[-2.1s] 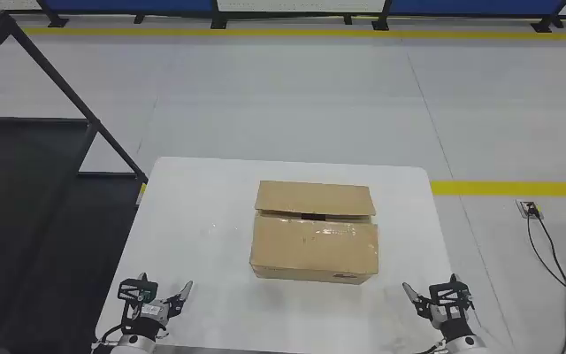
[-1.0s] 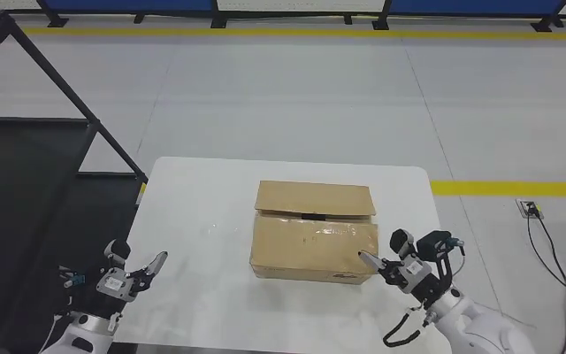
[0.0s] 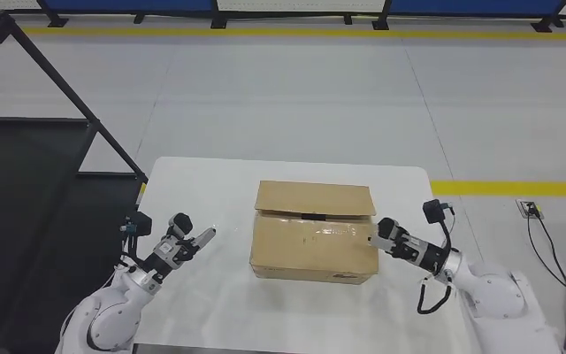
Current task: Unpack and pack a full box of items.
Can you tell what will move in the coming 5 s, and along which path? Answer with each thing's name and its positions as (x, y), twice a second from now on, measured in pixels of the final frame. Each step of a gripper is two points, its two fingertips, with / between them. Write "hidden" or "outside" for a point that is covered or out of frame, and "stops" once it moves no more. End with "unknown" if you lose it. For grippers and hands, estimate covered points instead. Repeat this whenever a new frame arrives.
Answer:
left gripper: (181, 215)/(215, 229) (186, 212)/(218, 227) (209, 233)/(239, 258) (233, 255)/(259, 290) (234, 256)/(262, 290) (234, 256)/(262, 290) (234, 256)/(262, 290) (234, 256)/(262, 290) (234, 256)/(262, 290) (234, 256)/(262, 290) (221, 245)/(250, 279)
right gripper: (369, 239)/(383, 222) (381, 262)/(378, 231) (377, 292)/(373, 257) (372, 322)/(368, 282) (371, 284)/(367, 262) (338, 219)/(343, 231) (319, 176)/(337, 185) (312, 159)/(330, 170) (308, 148)/(322, 164) (306, 144)/(317, 161) (304, 147)/(312, 165)

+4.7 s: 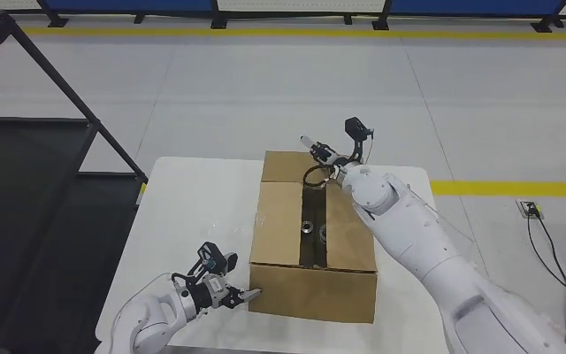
left gripper: (234, 256)/(262, 290) (211, 238)/(241, 271) (207, 236)/(239, 268) (202, 234)/(236, 265) (201, 229)/(238, 258) (208, 220)/(247, 246) (192, 225)/(233, 246) (176, 231)/(217, 247) (163, 235)/(205, 246) (136, 237)/(181, 243) (120, 238)/(167, 241)
right gripper: (301, 137)/(314, 156) (307, 154)/(311, 172) (296, 166)/(305, 183) (286, 178)/(298, 194) (270, 187)/(284, 202) (246, 189)/(259, 206) (242, 191)/(257, 207) (233, 196)/(249, 212) (217, 204)/(233, 218) (208, 211)/(228, 220) (204, 216)/(227, 222)

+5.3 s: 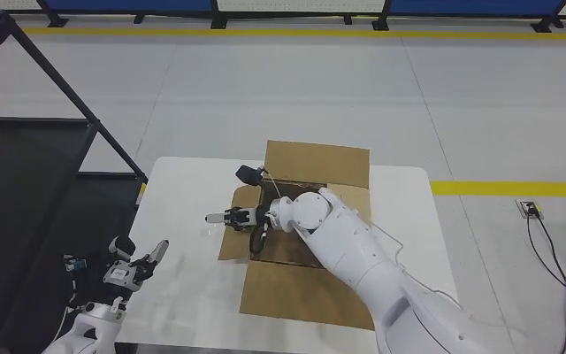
left gripper: (121, 237)/(167, 241) (125, 227)/(172, 235) (181, 216)/(224, 233) (237, 204)/(277, 232) (281, 203)/(317, 232) (311, 222)/(341, 233) (345, 225)/(369, 225) (370, 227)/(394, 227) (392, 236)/(416, 238) (407, 235)/(430, 241) (388, 199)/(415, 209)
right gripper: (205, 219)/(228, 223) (212, 189)/(233, 197) (279, 175)/(287, 183) (346, 161)/(342, 168) (397, 158)/(385, 161) (435, 172)/(422, 166) (482, 178)/(468, 168) outside outside outside outside

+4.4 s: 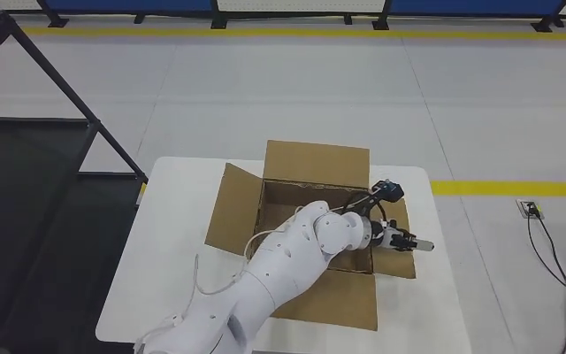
left gripper: (410, 242)/(433, 247) (391, 206)/(418, 216) (373, 171)/(402, 184) (354, 135)/(386, 153) (351, 136)/(383, 158) (349, 138)/(380, 163) (346, 139)/(377, 168) (344, 141)/(374, 173) (341, 142)/(371, 178) (287, 147)/(320, 174) (214, 153)/(253, 166)
right gripper: outside outside outside (532, 158)/(518, 141) (507, 166)/(498, 145) (482, 174)/(478, 149) (456, 182)/(458, 153) (431, 190)/(438, 158) (406, 198)/(417, 162) (378, 217)/(390, 177) (349, 240)/(360, 195)

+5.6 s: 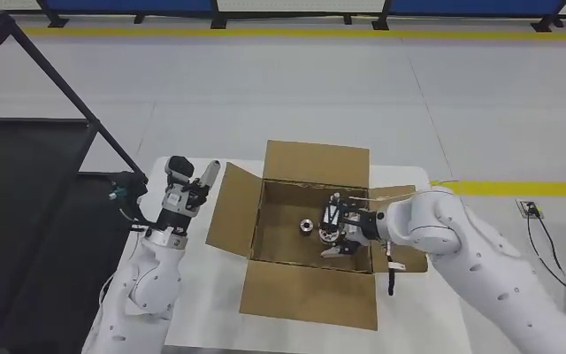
large round metal part: (329, 234) (329, 234) (328, 234) (366, 222) (416, 207) (443, 239) (433, 256) (431, 256) (431, 256) hidden (431, 256)
left gripper: (179, 158)/(218, 161) (152, 171)/(189, 172) (154, 171)/(191, 172) (169, 166)/(207, 169) (188, 160)/(226, 164) (200, 157)/(239, 162) (201, 156)/(241, 161) (194, 159)/(234, 163) (184, 163)/(223, 166) (172, 169)/(209, 170) (172, 169)/(208, 170)
right gripper: (321, 255)/(332, 212) (317, 248)/(330, 219) (321, 244)/(331, 223) (360, 230)/(368, 212) (407, 213)/(415, 198) (435, 244)/(441, 230) (427, 262)/(432, 247) (404, 255)/(410, 234) (352, 236)/(362, 203) (298, 248)/(311, 208) (295, 243)/(307, 215)

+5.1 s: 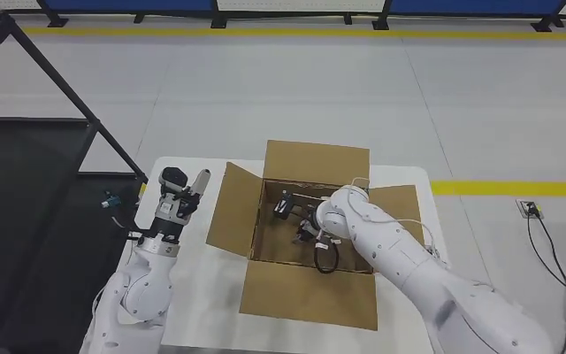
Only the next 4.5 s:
small metal cylinder: (306, 227) (304, 217) (302, 192) (309, 195) (309, 195) (318, 189) (337, 188) (390, 205) (452, 256) (445, 291)
left gripper: (172, 169)/(208, 170) (172, 167)/(210, 170) (202, 159)/(240, 166) (202, 158)/(240, 166) (216, 158)/(254, 167) (212, 158)/(249, 166) (213, 157)/(250, 164) (224, 154)/(261, 163) (244, 151)/(282, 163) (255, 147)/(293, 161)
right gripper: (294, 242)/(306, 216) (298, 223)/(304, 211) (293, 197)/(300, 186) (300, 200)/(307, 189) (300, 200)/(307, 189) (310, 193)/(316, 182) (328, 192)/(334, 182) (381, 209)/(382, 199) (444, 259)/(442, 251) (438, 294)/(438, 286)

